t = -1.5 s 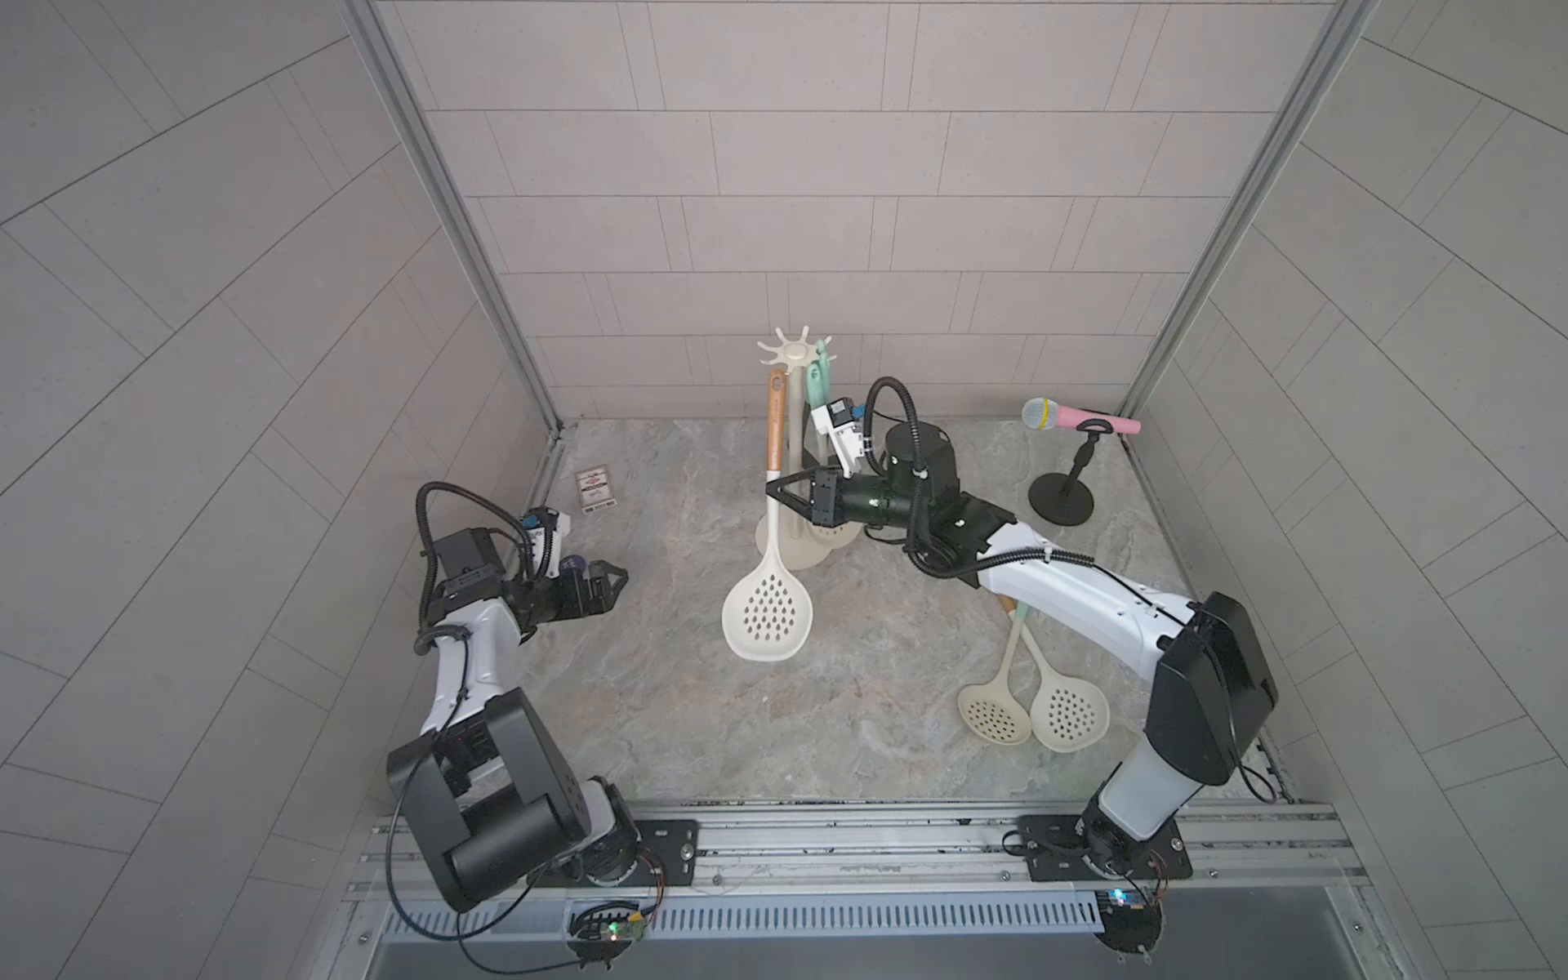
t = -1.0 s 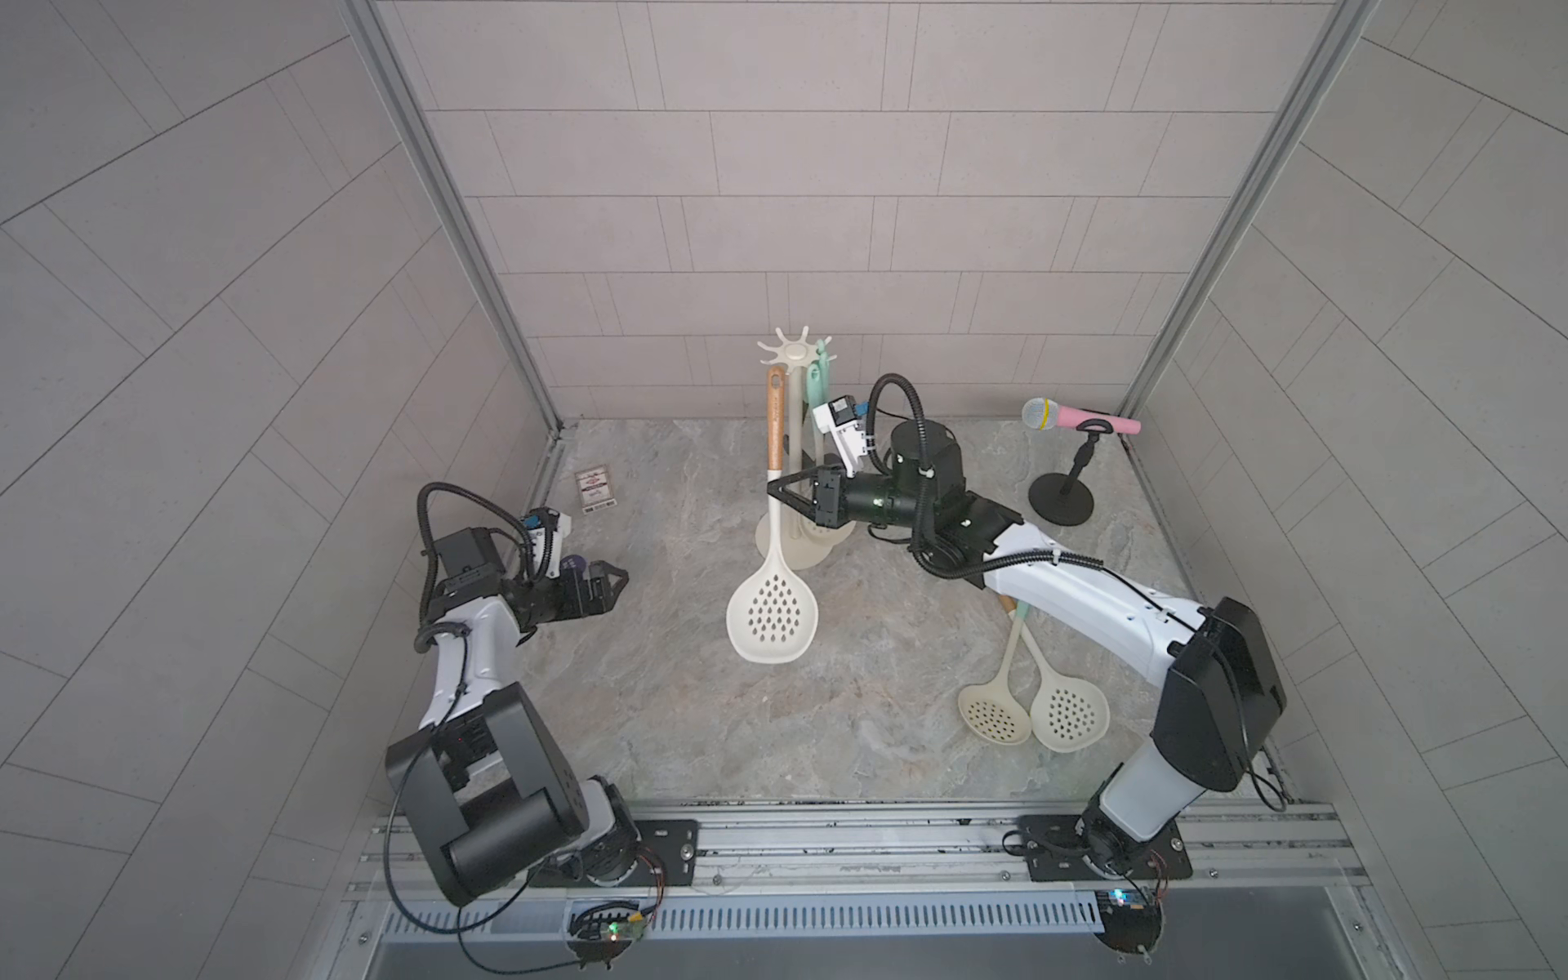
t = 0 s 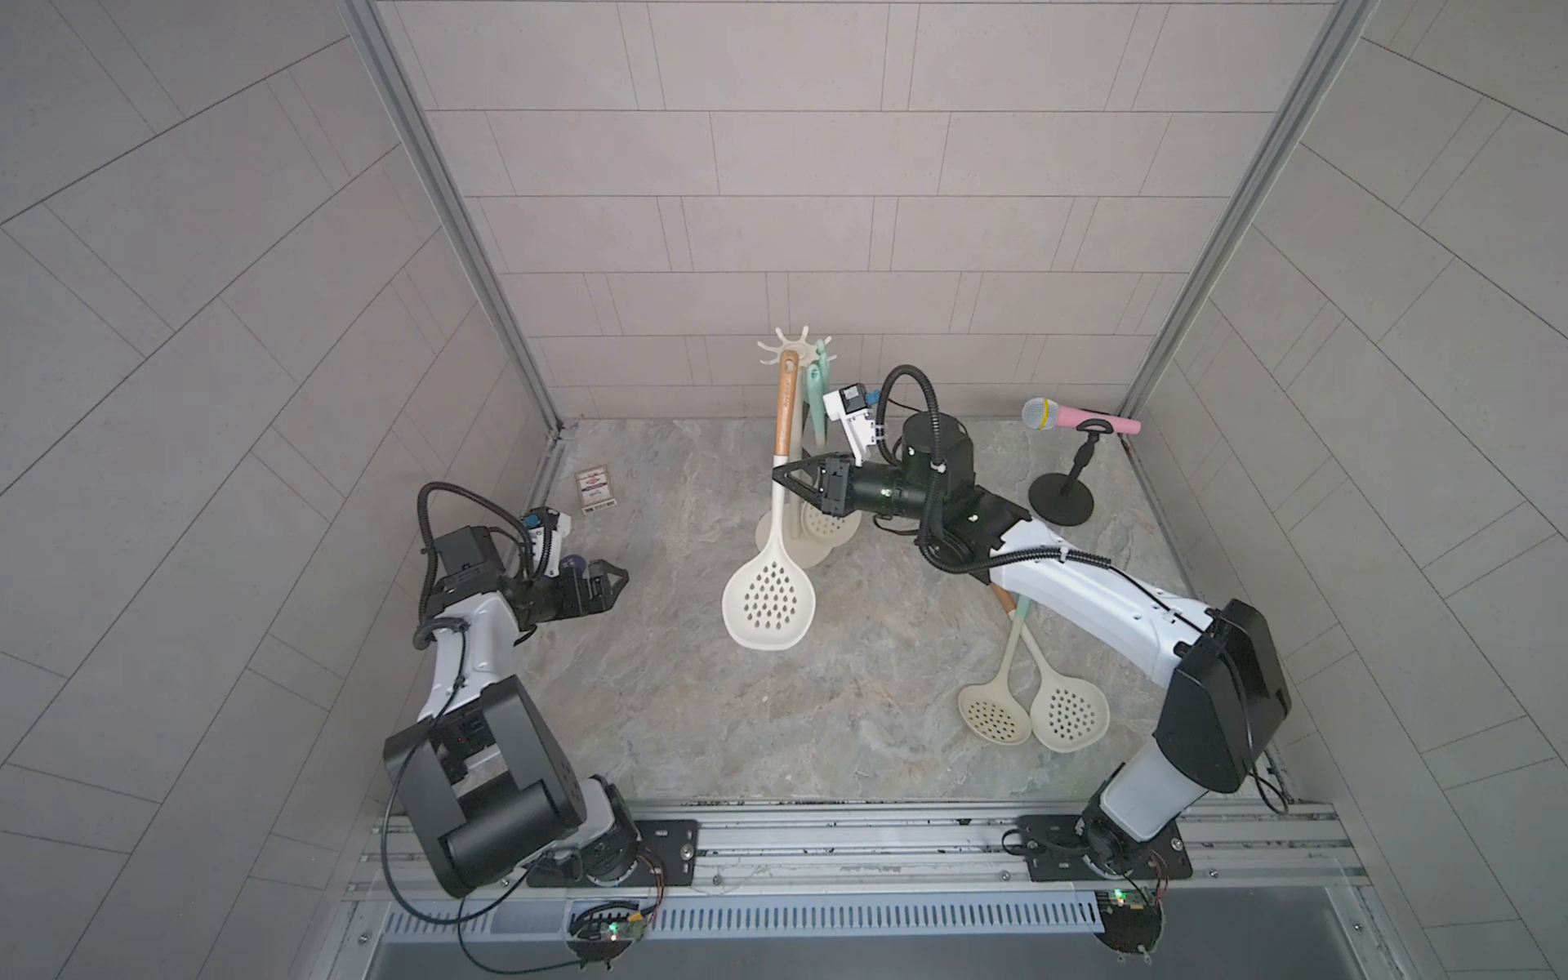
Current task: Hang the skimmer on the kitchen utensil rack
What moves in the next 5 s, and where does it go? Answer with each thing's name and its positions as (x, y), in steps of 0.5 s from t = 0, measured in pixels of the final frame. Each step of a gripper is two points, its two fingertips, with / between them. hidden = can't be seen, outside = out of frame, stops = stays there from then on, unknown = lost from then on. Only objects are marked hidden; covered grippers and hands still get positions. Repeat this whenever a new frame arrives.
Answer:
cream skimmer with wooden handle: (777, 519) (771, 518) (764, 517) (761, 508) (764, 500) (772, 494) (780, 488) (788, 482) (791, 480) (796, 480) (805, 482)
left gripper: (627, 573)/(622, 583) (628, 573)/(624, 583) (630, 573)/(625, 583) (630, 575)/(625, 585) (630, 576)/(625, 586) (644, 554)/(639, 563) (668, 517)/(664, 527) (691, 480)/(688, 490) (736, 445)/(734, 455) (782, 430)/(779, 440) (801, 429)/(798, 440)
right gripper: (772, 468)/(772, 475) (769, 467)/(769, 474) (767, 465)/(767, 473) (765, 462)/(765, 469) (767, 458)/(767, 466) (788, 475)/(788, 485) (819, 507)/(819, 516) (850, 539)/(850, 548) (867, 551)/(867, 561) stops

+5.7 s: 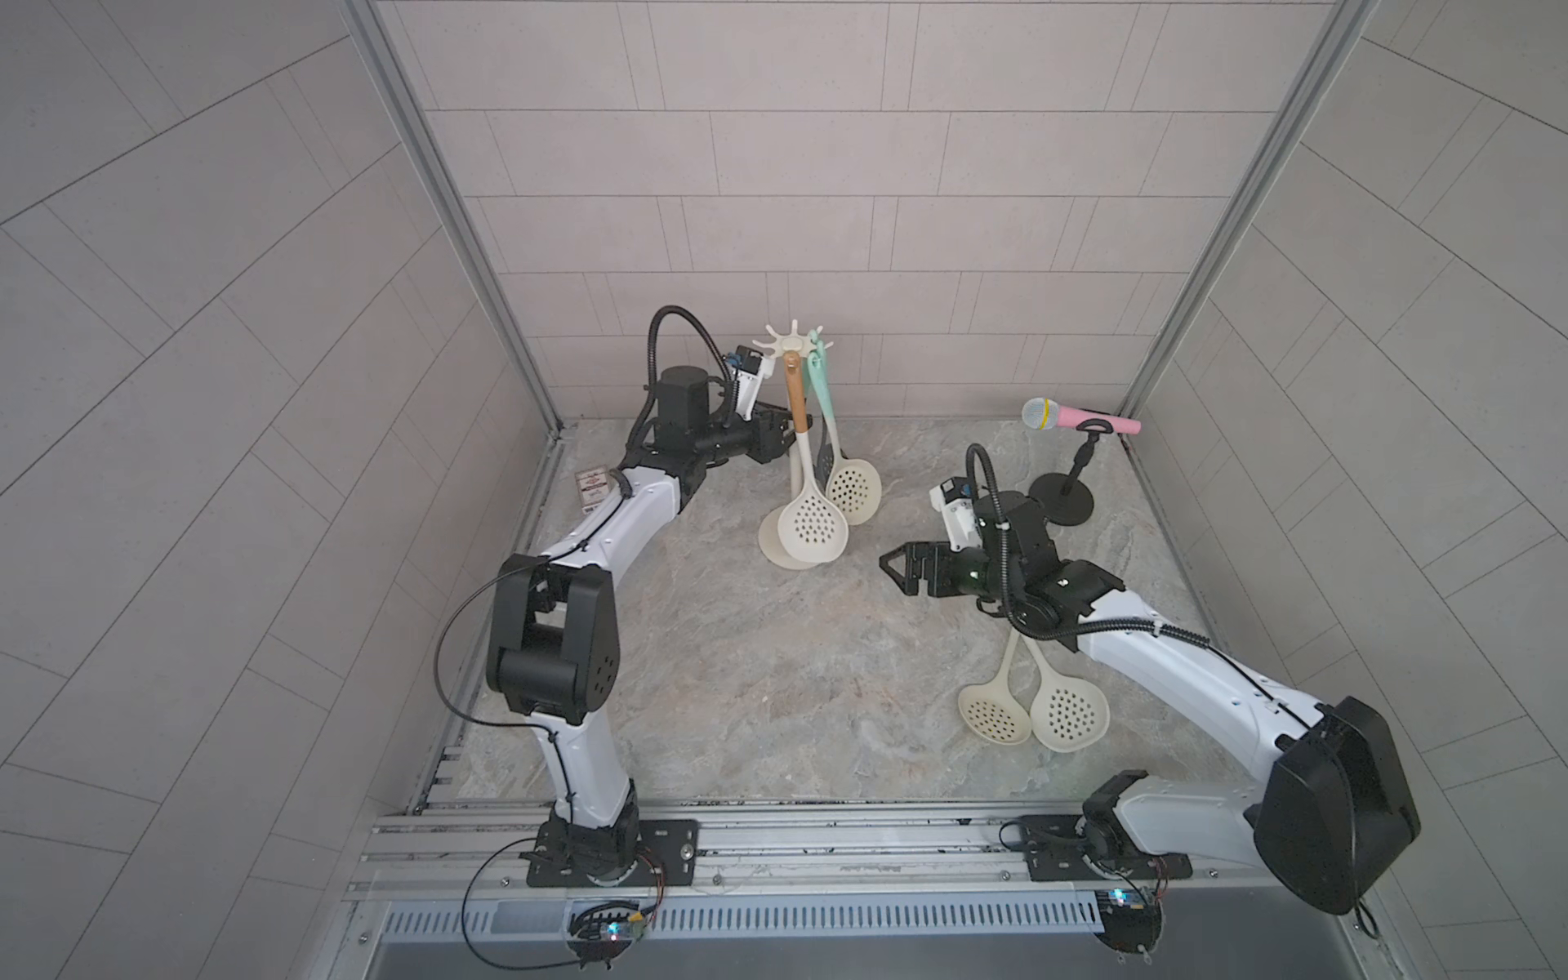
left gripper: (808, 419)/(806, 431) (804, 431)/(801, 443) (809, 440)/(805, 452) (812, 459)/(807, 471) (810, 480)/(805, 493) (774, 483)/(772, 500) (676, 495)/(677, 514) (633, 523)/(635, 543) (626, 562)/(629, 584) (622, 586)/(625, 608) (622, 586)/(625, 608)
right gripper: (879, 556)/(879, 566) (885, 559)/(885, 568) (888, 560)/(888, 570) (890, 561)/(890, 571) (899, 560)/(899, 570) (931, 565)/(934, 575) (957, 608)/(962, 619) (968, 624)/(973, 636) (968, 623)/(973, 635) (972, 624)/(976, 635) (981, 628)/(984, 636)

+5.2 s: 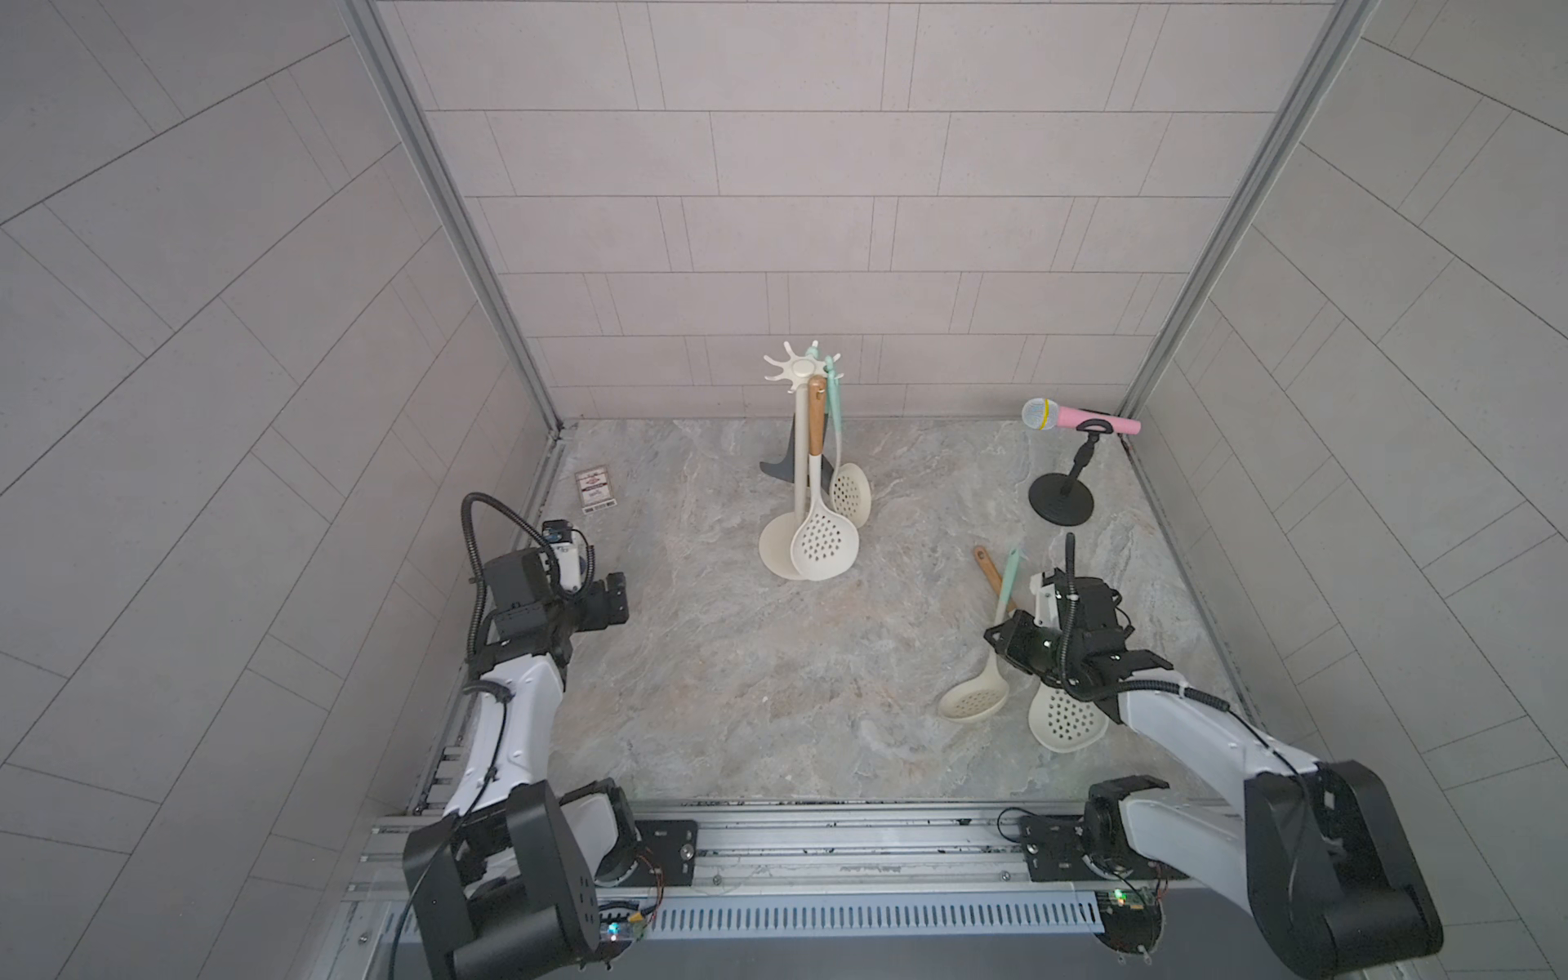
cream skimmer with mint handle: (987, 652) (953, 556) (848, 551) (827, 546) (816, 542) (812, 538) (808, 534) (794, 524) (781, 500) stops
left gripper: (622, 586)/(625, 608) (625, 586)/(627, 608) (625, 586)/(627, 608) (625, 586)/(627, 608) (625, 586)/(627, 608) (626, 586)/(627, 608) (627, 586)/(627, 608) (627, 586)/(630, 608) (635, 581)/(635, 600) (675, 481)/(673, 494) (733, 445)/(730, 455)
right gripper: (985, 630)/(987, 637) (946, 527)/(946, 534) (831, 527)/(831, 537) (808, 520)/(808, 530) (798, 515)/(798, 524) (796, 511)/(796, 521) (794, 507)/(794, 517) (781, 512)/(781, 519) (787, 534)/(789, 544) (856, 565)/(859, 575) (887, 579)/(888, 589)

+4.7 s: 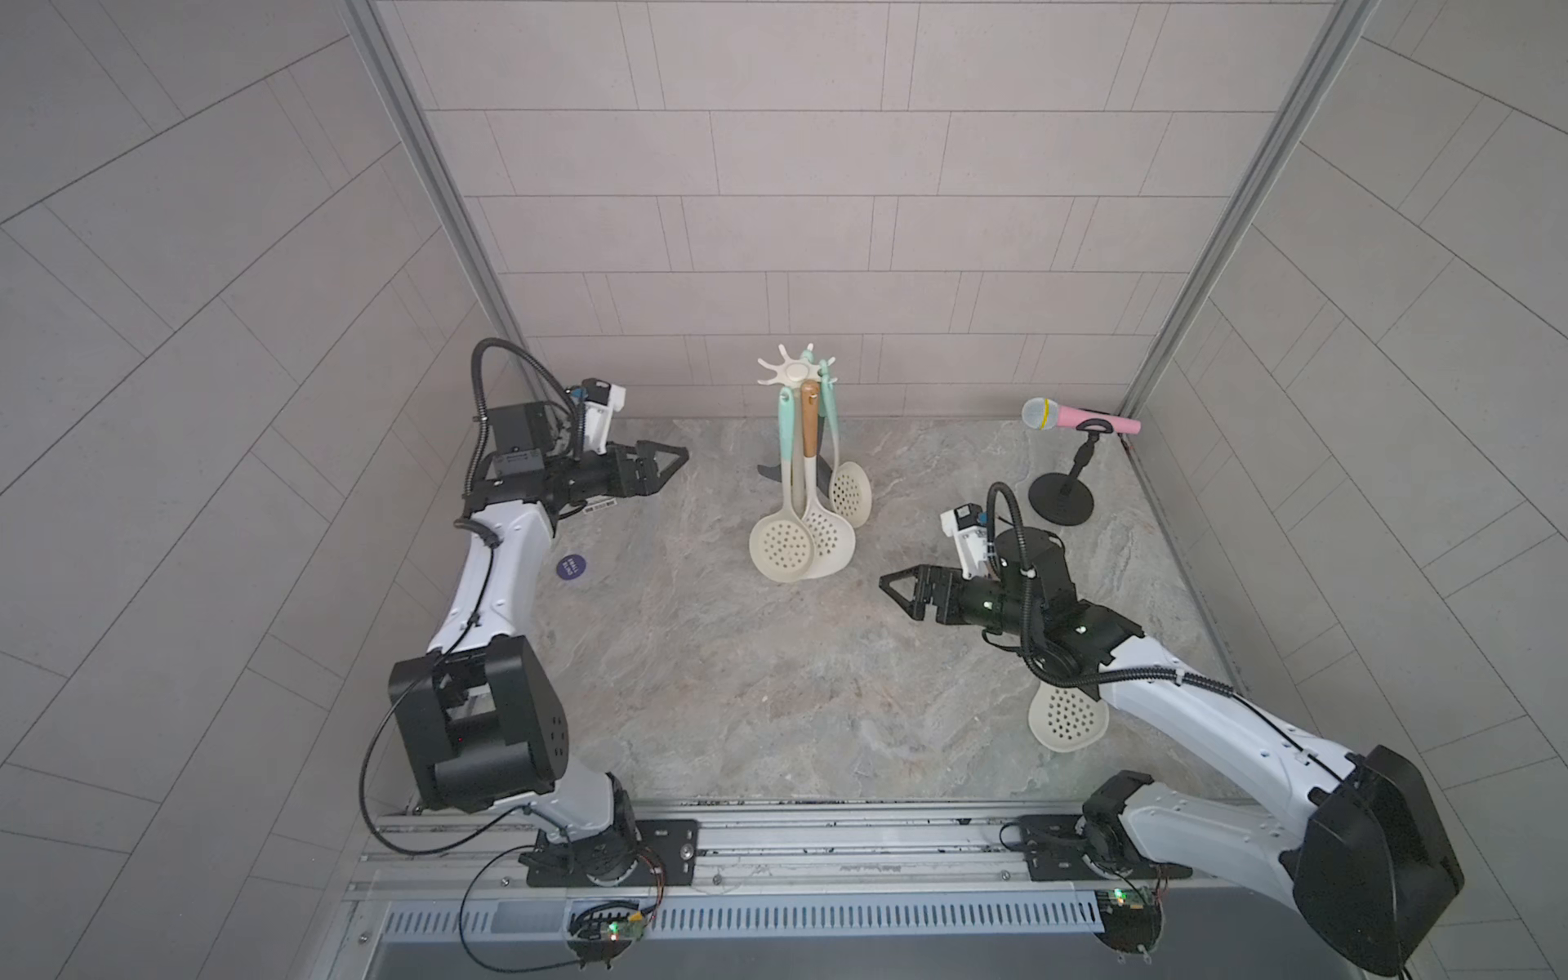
cream skimmer with wooden handle: (818, 492) (818, 492) (818, 492) (818, 492) (820, 487) (819, 478) (823, 472) (830, 468) (839, 462) stops
cream skimmer with mint handle: (784, 500) (784, 500) (784, 500) (784, 500) (794, 497) (796, 488) (806, 482) (820, 478) (840, 482) stops
left gripper: (689, 448)/(686, 458) (755, 444)/(753, 454) (775, 444)/(773, 455) (792, 446)/(789, 458) (799, 444)/(796, 456) (799, 438)/(796, 450) (804, 441)/(800, 453) (811, 448)/(806, 460) (819, 453)/(813, 465) (826, 462)/(818, 474) (826, 489)/(818, 503)

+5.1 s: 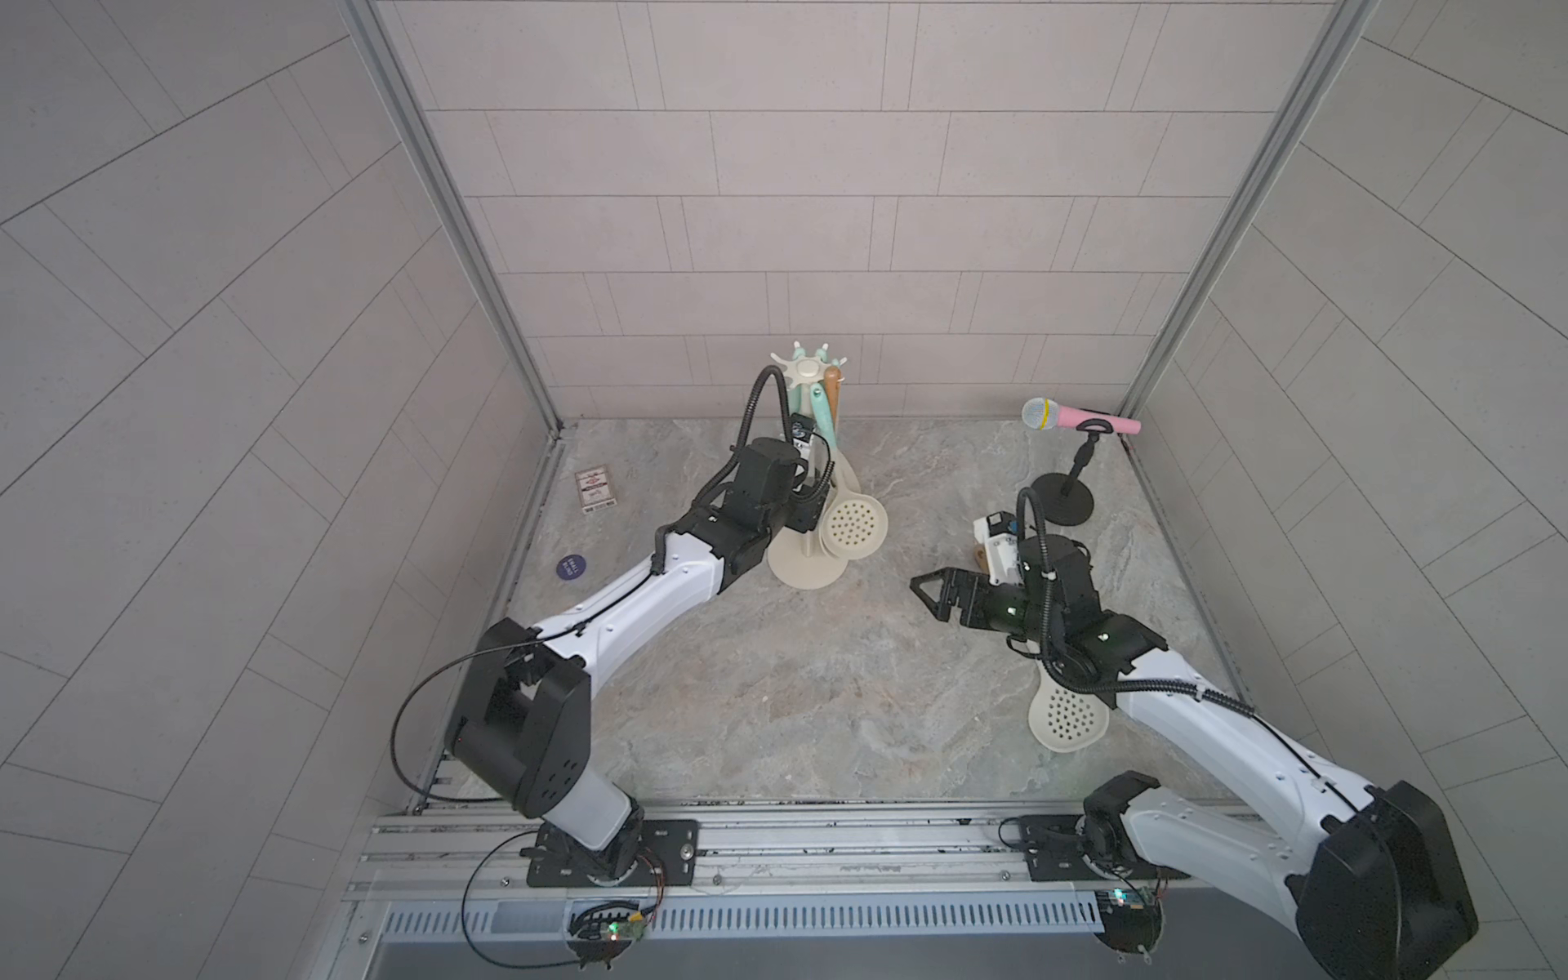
cream skimmer with wooden handle: (1044, 664) (1044, 664) (1044, 664) (1044, 664) (1043, 665) (1040, 666) (1035, 665) (1029, 665) (1027, 666) (1021, 664) (993, 649)
left gripper: (826, 492)/(818, 507) (816, 505)/(809, 522) (777, 525)/(771, 543) (705, 552)/(701, 572) (658, 571)/(657, 593) stops
right gripper: (909, 578)/(911, 588) (928, 577)/(931, 586) (947, 582)/(949, 593) (965, 596)/(966, 609) (974, 601)/(974, 616) (977, 599)/(976, 611) (983, 598)/(982, 609) (982, 598)/(981, 610) (969, 602)/(967, 614) (963, 593)/(959, 604) (957, 576)/(951, 585)

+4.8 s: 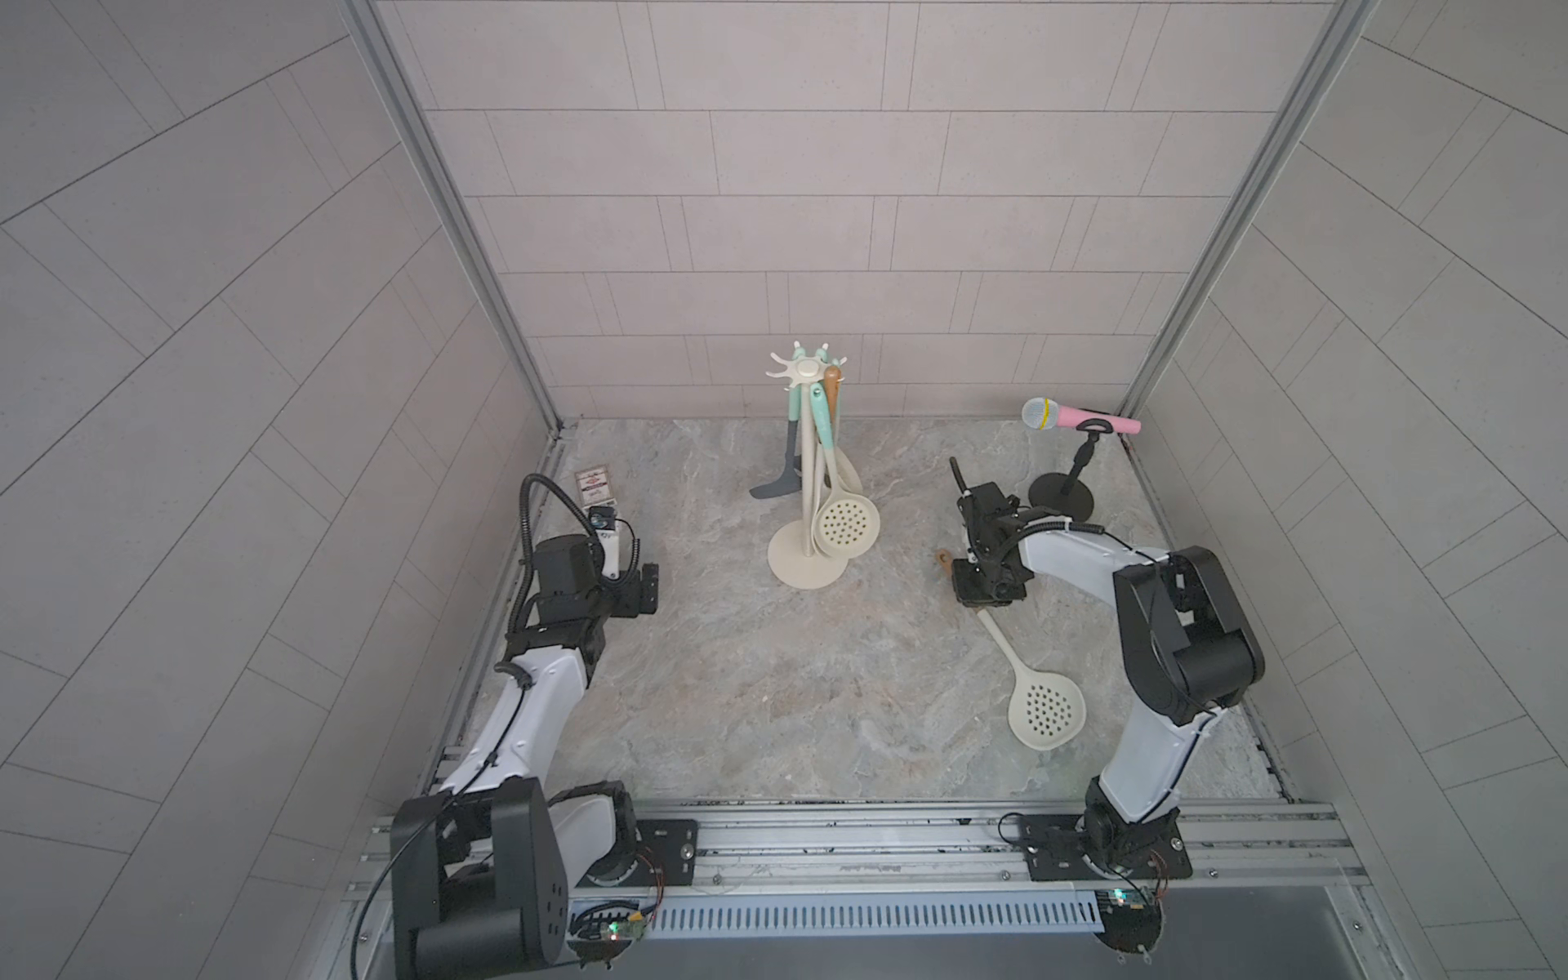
cream skimmer with wooden handle: (1017, 661) (965, 635) (952, 613) (939, 592) (926, 571) (941, 571) stops
left gripper: (659, 576)/(657, 598) (659, 576)/(657, 598) (668, 565)/(666, 583) (677, 555)/(675, 568) (686, 544)/(683, 554) (701, 544)/(698, 554) (748, 567)/(746, 577) (793, 569)/(788, 585) (846, 578)/(839, 597) (878, 611)/(865, 630) (894, 631)/(876, 647)
right gripper: (963, 586)/(958, 595) (951, 566)/(943, 573) (959, 555)/(954, 563) (967, 545)/(965, 552) (975, 534)/(975, 541) (981, 527)/(981, 537) (977, 537)/(977, 546) (973, 545)/(975, 555) (975, 552)/(977, 562) stops

